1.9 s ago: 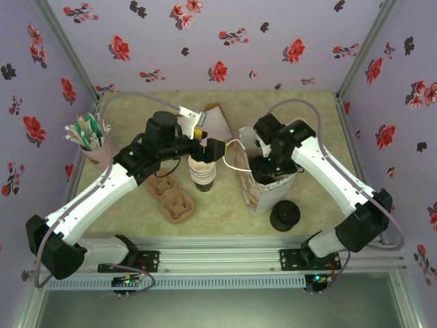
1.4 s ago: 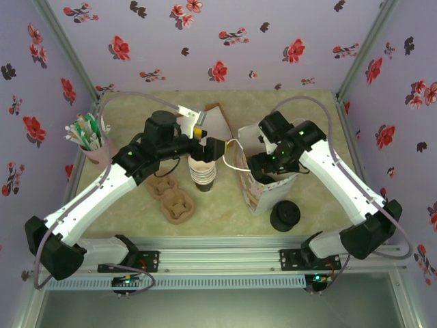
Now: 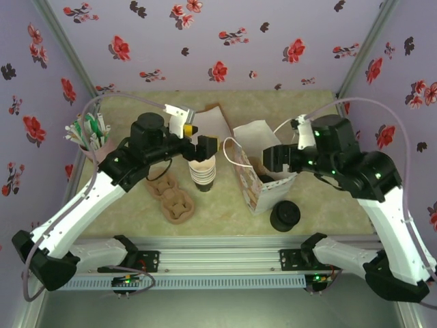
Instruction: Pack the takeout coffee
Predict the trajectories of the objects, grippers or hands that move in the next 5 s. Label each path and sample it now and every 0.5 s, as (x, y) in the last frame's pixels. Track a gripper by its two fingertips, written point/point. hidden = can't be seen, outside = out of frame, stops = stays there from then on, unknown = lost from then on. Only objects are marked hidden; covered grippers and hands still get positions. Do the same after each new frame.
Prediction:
green wrapped straw: (98, 135) (98, 135) (98, 135) (98, 135) (98, 135) (98, 136) (100, 136) (101, 135) (98, 131) (96, 124) (93, 111)
robot's left gripper: (198, 129)/(218, 138) (181, 118)/(205, 125) (126, 119)/(153, 114) (78, 123)/(99, 113) (91, 120)/(101, 117) (90, 120)/(97, 118) (93, 121)/(98, 120) (94, 121)/(94, 121) (88, 116)/(88, 116) (82, 112)/(82, 112) (65, 95)/(65, 95)
robot's right gripper: (265, 154)/(289, 151) (279, 116)/(307, 119) (260, 79)/(278, 87) (220, 93)/(235, 96) (230, 100)/(242, 102) (235, 100)/(247, 103) stops

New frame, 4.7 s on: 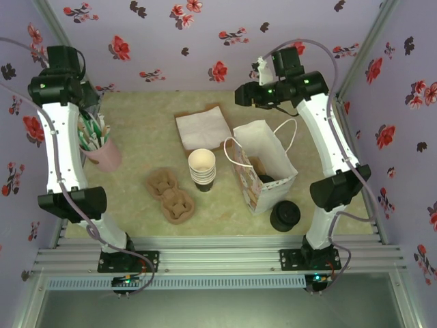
green wrapped straw: (95, 120) (100, 105) (136, 93) (192, 95) (238, 113) (256, 129) (252, 138) (247, 146) stops
robot's left gripper: (77, 102)/(77, 102) (68, 87)/(68, 87) (115, 71)/(115, 71) (175, 76)/(175, 76) (225, 90)/(225, 90) (247, 104)/(247, 104) (253, 125)/(253, 125) (235, 106)/(259, 114) (183, 89)/(208, 89) (182, 114)/(198, 112) (190, 126)/(201, 126)
robot's right gripper: (235, 100)/(247, 102) (238, 99)/(250, 101) (251, 98)/(265, 100) (280, 105)/(296, 111) (295, 111)/(311, 118) (299, 116)/(315, 124) (297, 117)/(313, 125) (292, 115)/(308, 123) (289, 89)/(305, 99) (268, 99)/(281, 108) (262, 101)/(275, 109)

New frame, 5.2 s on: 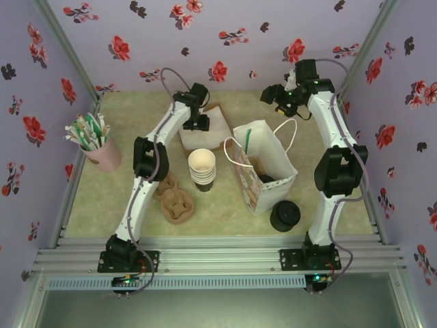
white paper napkin: (203, 128) (203, 128) (202, 127) (201, 125) (200, 113) (203, 92) (216, 87) (235, 99) (254, 111) (253, 104) (253, 111)
robot's left gripper: (192, 128)/(203, 129) (194, 130)/(198, 131) (195, 128)/(198, 128) (193, 122)/(196, 122) (194, 115)/(194, 115) (192, 89)/(192, 89) (208, 80)/(208, 80) (231, 94)/(231, 94) (247, 104)/(247, 104) (262, 100)/(262, 100) (262, 100)/(263, 95)
robot's right gripper: (262, 101)/(275, 110) (259, 102)/(272, 111) (258, 103)/(271, 111) (257, 103)/(270, 111) (257, 103)/(271, 111) (267, 91)/(282, 98) (272, 89)/(289, 92) (255, 107)/(272, 99) (252, 115)/(268, 107) (244, 116)/(258, 108) (249, 114)/(251, 114)

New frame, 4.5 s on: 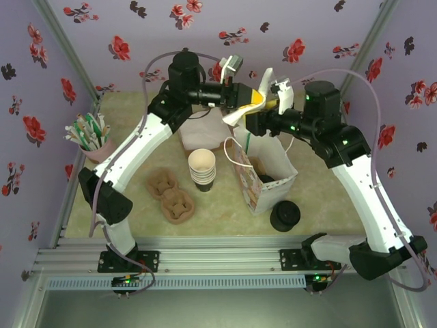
green wrapped straw: (247, 146) (247, 146) (251, 148) hidden hidden hidden (257, 142) stops
white paper napkin: (253, 104) (253, 111) (262, 138) (262, 145) (262, 152) (262, 156) (260, 157) stops
robot's left gripper: (262, 99)/(262, 99) (262, 100)/(263, 95) (231, 98)/(244, 93) (210, 103)/(227, 99) (191, 108)/(210, 105) (180, 115)/(200, 111) (181, 117)/(201, 114) (170, 120)/(192, 117) (124, 142)/(151, 135) (109, 163)/(134, 156) (115, 165)/(139, 161)
robot's right gripper: (244, 116)/(258, 108) (249, 115)/(251, 114) (262, 137)/(264, 136) (261, 145)/(264, 144) (254, 150)/(268, 144) (251, 148)/(266, 143) (251, 153)/(272, 147) (256, 144)/(284, 139) (311, 137)/(342, 144) (310, 156)/(336, 164) (307, 161)/(330, 170)

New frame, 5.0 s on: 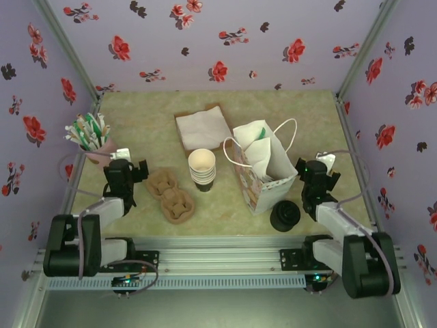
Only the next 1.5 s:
robot's left gripper: (115, 165)/(139, 161) (116, 159)/(140, 155) (117, 154)/(141, 150) (117, 154)/(141, 150)
robot's right gripper: (307, 161)/(330, 170) (299, 154)/(322, 160) (296, 152)/(319, 157) (295, 151)/(318, 156)

